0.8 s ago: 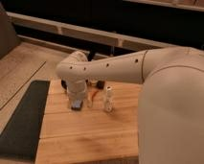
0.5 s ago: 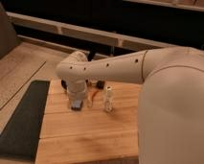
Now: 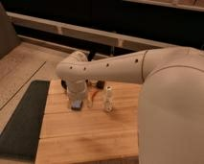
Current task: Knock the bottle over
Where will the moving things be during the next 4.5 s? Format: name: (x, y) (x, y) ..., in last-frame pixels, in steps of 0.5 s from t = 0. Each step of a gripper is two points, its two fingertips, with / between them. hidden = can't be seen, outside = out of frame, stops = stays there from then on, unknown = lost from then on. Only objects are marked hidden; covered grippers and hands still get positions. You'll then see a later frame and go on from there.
robot's right gripper: (71, 108)/(91, 106) (71, 108)/(91, 106) (71, 108)/(91, 106) (71, 108)/(91, 106) (70, 105)/(89, 106) (80, 108)/(99, 109) (87, 110)/(106, 106) (94, 109)/(112, 104) (100, 110)/(117, 104) (94, 90)/(109, 84)

